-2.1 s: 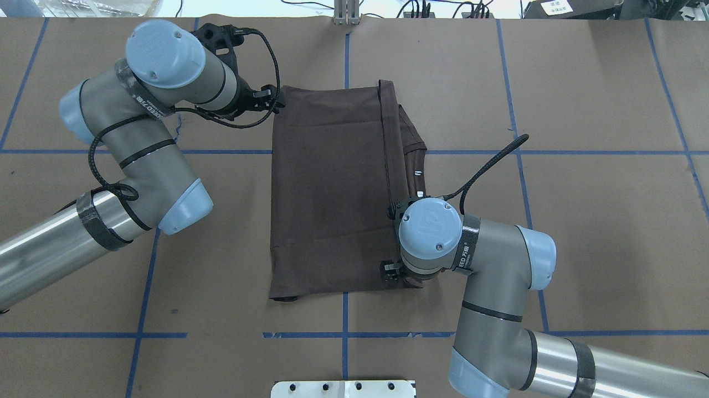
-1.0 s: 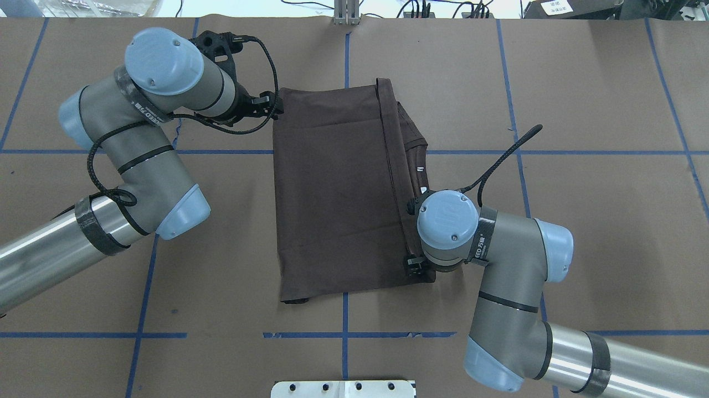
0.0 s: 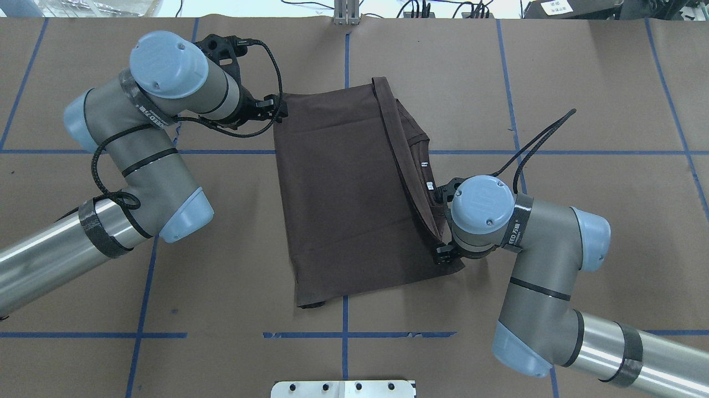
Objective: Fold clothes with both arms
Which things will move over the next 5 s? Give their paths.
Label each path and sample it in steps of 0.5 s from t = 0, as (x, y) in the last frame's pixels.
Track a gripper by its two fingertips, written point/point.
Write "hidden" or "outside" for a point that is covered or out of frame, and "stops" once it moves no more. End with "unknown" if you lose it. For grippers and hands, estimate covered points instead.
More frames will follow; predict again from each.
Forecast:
robot's left gripper: (237, 124)/(278, 118) (238, 124)/(279, 118) (238, 124)/(279, 118) (234, 128)/(275, 122) (260, 199)/(299, 186) (285, 276)/(325, 257) (290, 310)/(329, 292) (295, 309)/(331, 293) (307, 304)/(321, 299) (313, 299)/(314, 298) (303, 293)/(304, 292)
robot's right gripper: (450, 259)/(490, 247) (469, 238)/(509, 225) (431, 197)/(471, 185) (408, 167)/(447, 156) (397, 170)/(437, 161) (400, 168)/(441, 160) (402, 166)/(443, 158) (404, 164)/(445, 157) (405, 164)/(445, 157) (406, 167)/(447, 161) (402, 208)/(444, 215)

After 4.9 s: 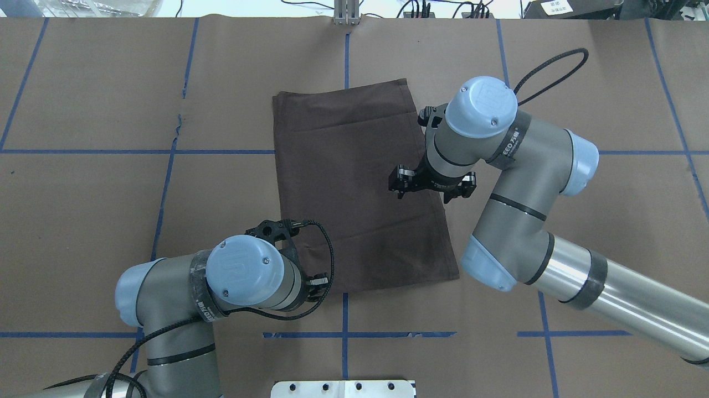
robot's right gripper: (402, 196)/(444, 200) (405, 247)/(446, 263) (400, 278)/(438, 298) (404, 273)/(441, 294) (410, 268)/(447, 289) (413, 269)/(450, 290) (414, 270)/(450, 291) (415, 268)/(443, 284) (417, 269)/(437, 281) (415, 267)/(427, 274) (415, 266)/(417, 267)

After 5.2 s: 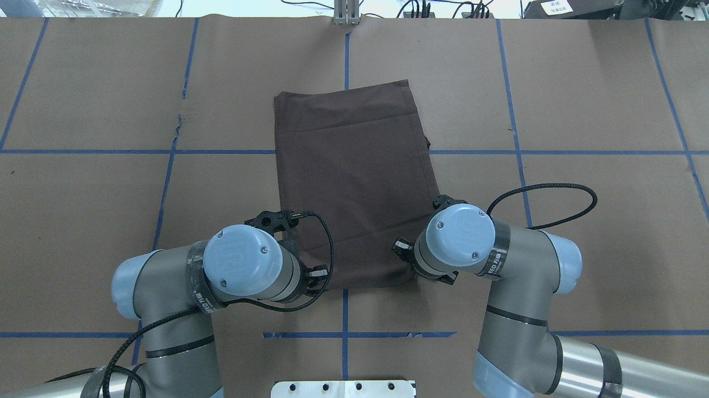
dark brown shirt: (357, 189) (355, 193) (354, 198) (353, 197) (356, 182) (354, 174) (358, 162) stops
robot's left gripper: (303, 286)/(304, 285) (288, 305)/(289, 304) (278, 329)/(279, 328) (284, 258)/(285, 258) (286, 184)/(287, 184) (285, 149)/(286, 148) (259, 78)/(271, 74) (217, 70)/(254, 61) (130, 83)/(169, 84) outside outside
robot's right gripper: (413, 266)/(414, 267) (404, 290)/(406, 291) (403, 299)/(405, 300) (416, 225)/(417, 226) (400, 170)/(402, 171) (394, 138)/(395, 139) (391, 93)/(401, 100) (408, 59)/(443, 74) (504, 54)/(547, 55) (680, 81)/outside outside

